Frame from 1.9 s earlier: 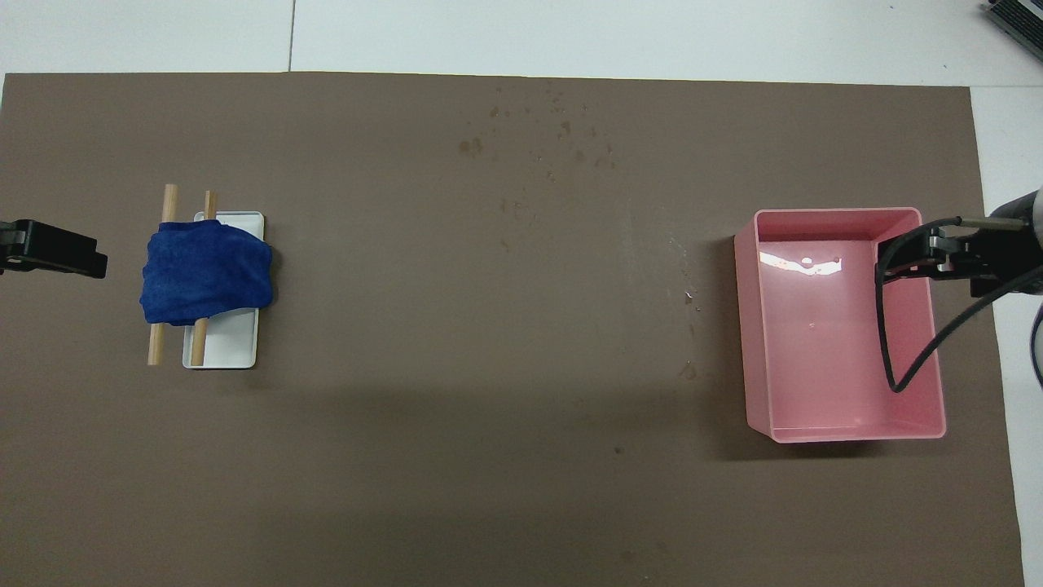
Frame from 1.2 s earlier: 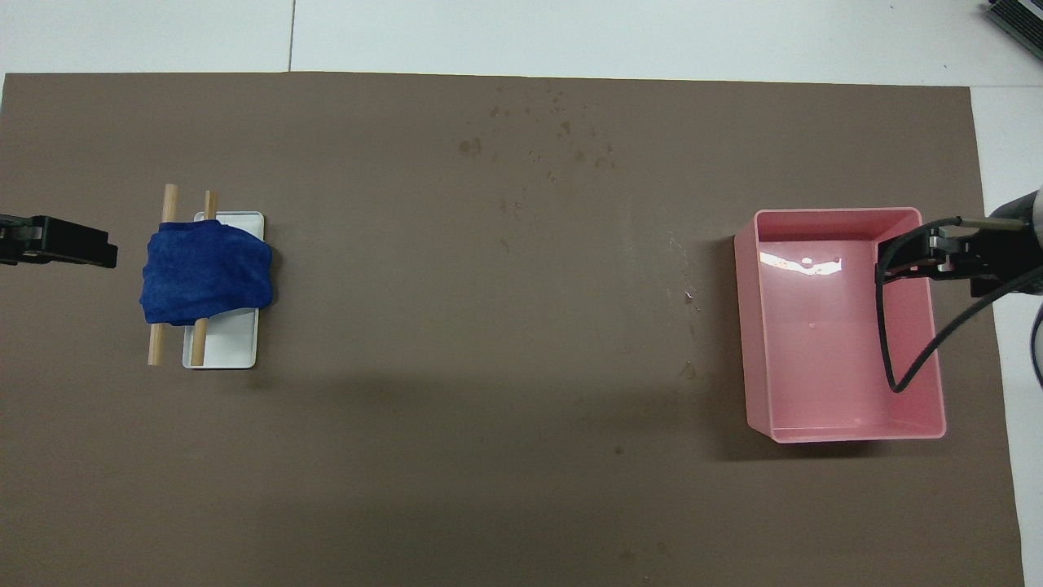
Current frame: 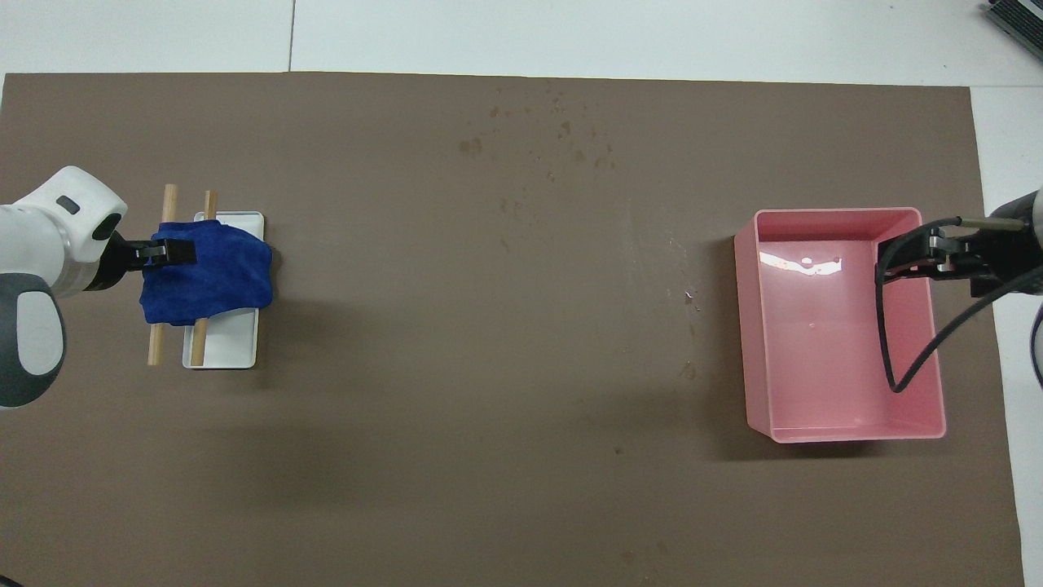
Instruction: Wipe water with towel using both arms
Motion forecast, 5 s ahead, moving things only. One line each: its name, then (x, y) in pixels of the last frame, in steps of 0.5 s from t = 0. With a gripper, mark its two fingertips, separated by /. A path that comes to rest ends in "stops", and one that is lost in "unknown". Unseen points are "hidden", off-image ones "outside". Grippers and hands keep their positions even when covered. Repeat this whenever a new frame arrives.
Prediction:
blue towel: (205, 271) (205, 271) (205, 269) (204, 270) (205, 269) (205, 269) (203, 266) (201, 264) (202, 263) (220, 262) (238, 261)
robot's left gripper: (186, 255)/(126, 262) (180, 258)/(142, 263) (170, 257)/(148, 260) (176, 255)/(138, 260) (166, 255)/(149, 257) (166, 255)/(148, 257) (165, 253)/(147, 254) (162, 240)/(134, 243) (159, 239)/(139, 241) (150, 237)/(145, 238) (118, 237)/(113, 239)

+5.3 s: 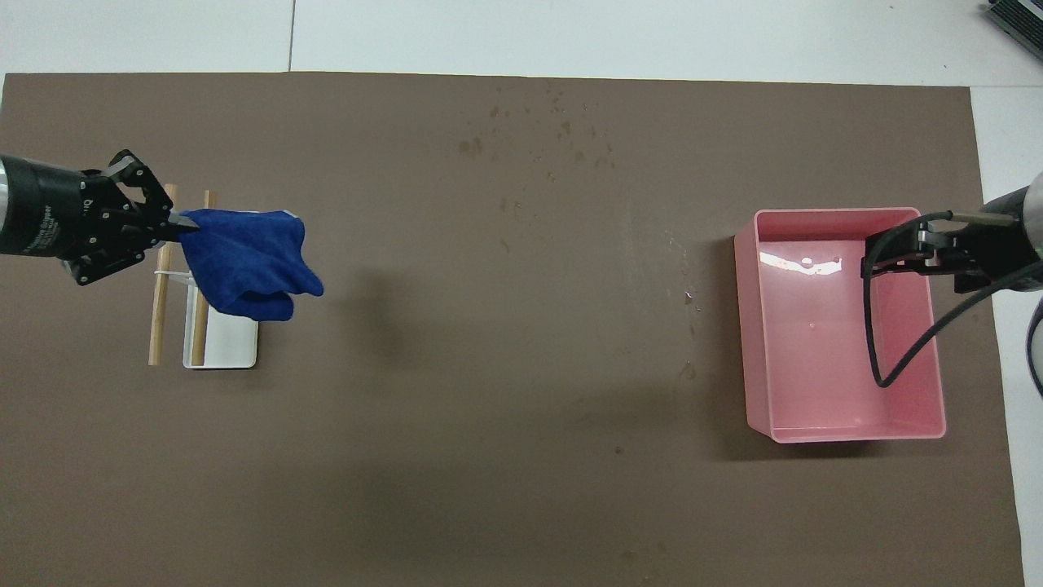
blue towel: (249, 261) (354, 242) (455, 222) (511, 234) (549, 252) (558, 251) (559, 242) (578, 219) (624, 224) (673, 256) (684, 287)
robot's left gripper: (181, 226)/(178, 231) (293, 192)/(295, 199) (400, 187)/(402, 195) (459, 200)/(462, 208) (516, 216)/(518, 224) (537, 229)/(539, 237) (533, 221)/(538, 237) (442, 160)/(468, 240) (343, 161)/(332, 249) (238, 222)/(165, 263) (146, 246)/(51, 257)
robot's right gripper: (955, 283)/(867, 270) (836, 298)/(760, 258) (673, 286)/(634, 202) (586, 242)/(588, 144) (559, 269)/(563, 178) (535, 260)/(537, 216) (538, 240)/(539, 223) (569, 206)/(569, 190) (622, 207)/(616, 195) (677, 239)/(668, 233) (699, 282)/(689, 279)

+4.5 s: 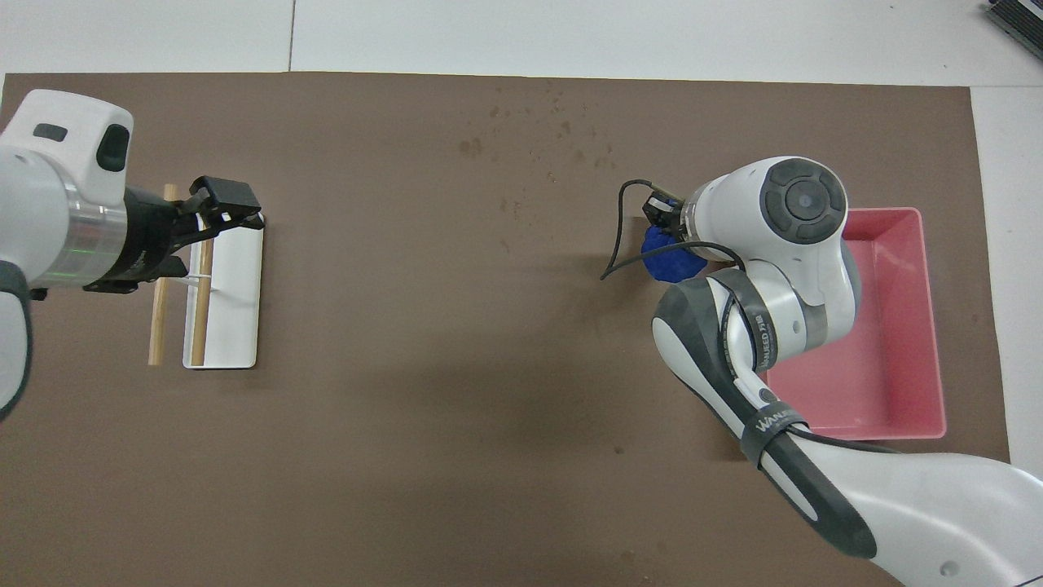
blue towel: (673, 254) (684, 286) hidden hidden (695, 369) (775, 345) (847, 344) (861, 364) (838, 378) stops
robot's left gripper: (244, 220)/(173, 264) (147, 246)/(51, 257) (133, 237)/(40, 244) (136, 245)/(42, 248) stops
robot's right gripper: (675, 237)/(666, 231) (700, 281)/(690, 277) (690, 330)/(680, 328) (686, 406)/(676, 403) (682, 385)/(670, 382) (760, 349)/(747, 344) (854, 344)/(841, 340) (872, 360)/(860, 357) (874, 360)/(831, 348) (910, 325)/(839, 310) (950, 274)/(864, 264)

